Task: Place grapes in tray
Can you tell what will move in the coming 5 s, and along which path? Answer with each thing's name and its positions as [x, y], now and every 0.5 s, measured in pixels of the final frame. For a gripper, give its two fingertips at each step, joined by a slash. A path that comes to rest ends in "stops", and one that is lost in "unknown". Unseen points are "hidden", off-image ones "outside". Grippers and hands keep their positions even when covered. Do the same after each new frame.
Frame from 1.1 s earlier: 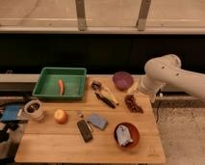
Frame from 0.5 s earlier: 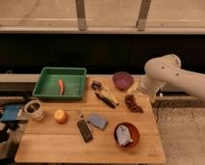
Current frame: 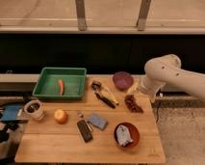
bunch of dark red grapes: [133, 105] [133, 105] [133, 105] [133, 105] [133, 105] [133, 105] [133, 105] [133, 106] [133, 105] [131, 97] [124, 85]
robot's right gripper: [130, 94]/[153, 101] [130, 94]/[153, 101] [130, 94]/[153, 101] [130, 93]/[152, 100] [122, 98]/[142, 102] [120, 100]/[138, 102] [121, 103]/[139, 105] [127, 105]/[136, 106] [131, 105]/[132, 105] [131, 96]/[132, 97] [127, 82]/[128, 82]

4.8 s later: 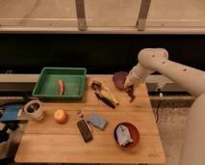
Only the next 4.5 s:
bunch of dark red grapes: [129, 89] [118, 79] [104, 71] [105, 71] [98, 71] [89, 71] [78, 72] [73, 77] [71, 83] [69, 89]
robot's right gripper: [130, 88]/[131, 88] [119, 76]/[120, 77] [106, 70]/[107, 70] [106, 70]/[107, 70] [104, 70]/[106, 71] [90, 70]/[91, 70] [80, 73]/[81, 73] [72, 77]/[74, 77] [65, 80]/[76, 81] [63, 79]/[79, 80]

